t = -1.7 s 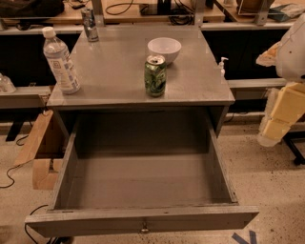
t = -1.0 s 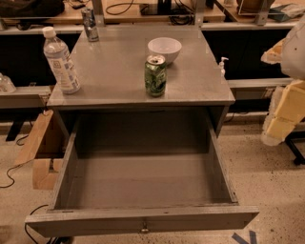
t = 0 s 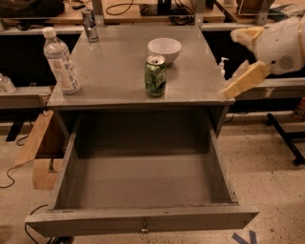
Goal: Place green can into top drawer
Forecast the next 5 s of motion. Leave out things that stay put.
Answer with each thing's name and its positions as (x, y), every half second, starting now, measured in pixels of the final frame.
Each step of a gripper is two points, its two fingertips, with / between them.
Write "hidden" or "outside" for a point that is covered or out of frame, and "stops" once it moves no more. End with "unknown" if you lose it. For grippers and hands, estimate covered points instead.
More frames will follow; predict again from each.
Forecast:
green can: (155, 76) (155, 76) (155, 76) (155, 76) (155, 75) (152, 74) (144, 76) (136, 97) (121, 132) (116, 147) (115, 156)
robot gripper with yellow fingers: (223, 95)/(234, 35) (198, 91)/(208, 38) (189, 90)/(198, 39) (166, 92)/(180, 46) (149, 85)/(163, 52) (137, 77)/(148, 56) (130, 78)/(140, 57) (118, 103)/(127, 75) (102, 141)/(112, 112) (98, 156)/(107, 128) (99, 165)/(107, 138)

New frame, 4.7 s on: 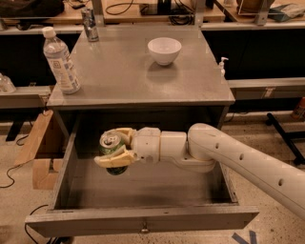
green can: (114, 152) (116, 158) (118, 163) (120, 166) stops
robot gripper with yellow fingers: (96, 161)/(106, 133) (100, 167)/(108, 140) (104, 173)/(111, 147) (107, 177)/(112, 151) (105, 175)/(110, 150) (105, 182)/(114, 140) (108, 187)/(118, 134) (112, 191)/(122, 130) (118, 182)/(130, 111) (123, 155)/(135, 74) (122, 136)/(135, 50)

